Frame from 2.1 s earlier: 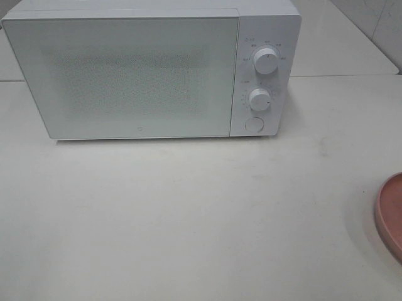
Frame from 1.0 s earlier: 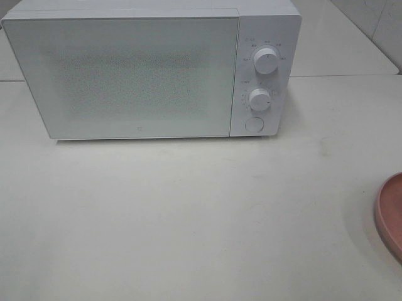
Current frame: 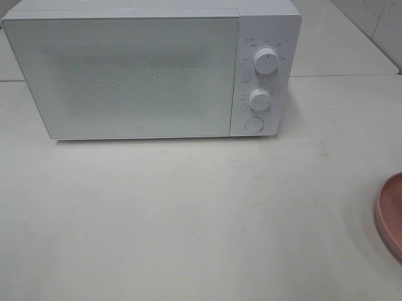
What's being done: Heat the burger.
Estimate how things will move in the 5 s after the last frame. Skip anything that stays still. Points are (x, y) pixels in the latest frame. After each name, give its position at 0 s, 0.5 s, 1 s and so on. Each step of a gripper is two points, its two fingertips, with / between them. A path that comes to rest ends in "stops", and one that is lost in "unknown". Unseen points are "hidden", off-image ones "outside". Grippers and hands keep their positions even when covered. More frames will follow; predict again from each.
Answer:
black robot gripper: outside outside (381, 58)/(385, 55) (344, 77)/(350, 73) (308, 91)/(314, 88) (282, 125)/(288, 123) (278, 130)/(284, 129) (285, 129)/(290, 127) (296, 131)/(299, 127) (297, 138)/(298, 133) (287, 145)/(288, 140)

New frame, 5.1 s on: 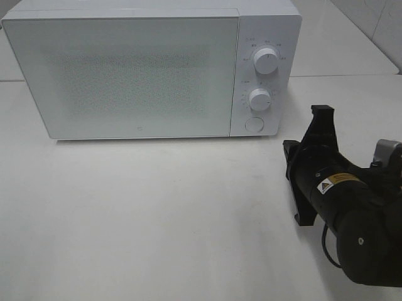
white microwave door: (128, 77) (128, 77) (128, 77) (128, 77) (128, 77) (128, 77) (128, 77) (127, 79) (107, 102) (88, 126) (77, 135)
black robot gripper: (285, 147)/(286, 142) (273, 140)/(274, 135) (267, 135)/(268, 131) (262, 130)/(262, 126) (257, 128)/(257, 124) (254, 128)/(255, 123) (252, 126)/(253, 122) (250, 125)/(251, 120) stops

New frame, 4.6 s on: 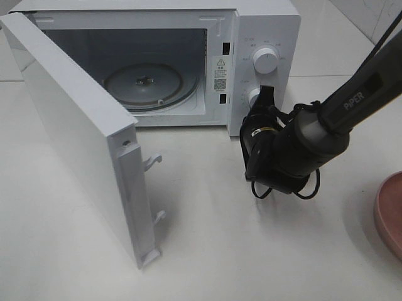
white microwave door: (84, 130) (75, 136) stops
black robot gripper: (249, 124)/(249, 120) (250, 122)/(251, 118) (245, 121)/(245, 117) (237, 132)/(238, 128) (236, 153)/(241, 150) (262, 169)/(269, 166) (301, 182)/(314, 179) (338, 213)/(363, 207) (361, 236)/(387, 229) (364, 243)/(389, 235) (359, 247)/(384, 236)

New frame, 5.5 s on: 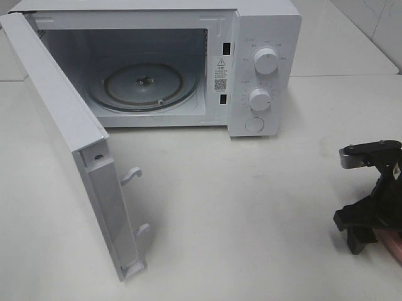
pink plate: (397, 216) (400, 227) hidden hidden hidden hidden hidden (392, 160) (374, 155) (325, 157) (304, 160)
burger: hidden hidden hidden hidden hidden hidden hidden hidden (372, 126) (316, 131) (290, 133)
black robot gripper: (354, 253)/(379, 240) (375, 248)/(386, 242) (390, 243)/(397, 239) (398, 237)/(401, 234) (401, 226)/(401, 221) (401, 208)/(401, 203) (401, 190)/(401, 183) (398, 172)/(398, 165) (387, 157)/(389, 148) (346, 147)/(348, 137) (327, 147)/(329, 137)

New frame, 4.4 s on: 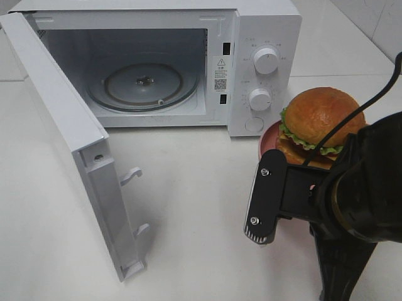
pink plate: (329, 157) (308, 160) (287, 163) (269, 162) (256, 155) (244, 149) (241, 134) (235, 123) (213, 120) (186, 119) (171, 114)
burger: (322, 131) (296, 133) (269, 135) (249, 134) (236, 129) (223, 124) (220, 111) (216, 98) (195, 95) (168, 95) (156, 91)
black robot gripper: (349, 147)/(352, 137) (331, 147)/(333, 137) (313, 147)/(315, 137) (298, 143)/(300, 133) (289, 132)/(292, 121) (281, 121)/(283, 109) (281, 104)/(285, 91) (278, 92)/(282, 80) (254, 92)/(258, 79) (224, 92)/(227, 80) (205, 86)/(208, 74)

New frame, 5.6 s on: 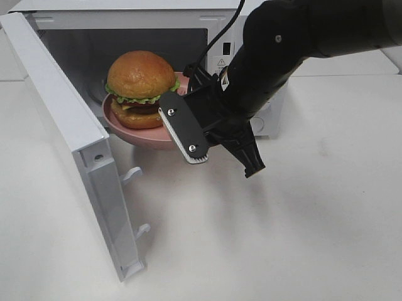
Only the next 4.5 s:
pink plate: (157, 110) (143, 101) (142, 92) (141, 83) (136, 81) (132, 81) (136, 82) (140, 83) stops
burger: (142, 90) (129, 81) (129, 71) (128, 63) (122, 61) (119, 61) (122, 62) (126, 64) stops
black robot gripper: (189, 80)/(192, 68) (173, 70)/(176, 59) (165, 63)/(168, 52) (158, 56)/(161, 46) (150, 55)/(153, 45) (144, 56)/(147, 46) (142, 57)/(144, 45) (140, 58)/(142, 45) (150, 62)/(153, 43) (170, 68)/(172, 38)

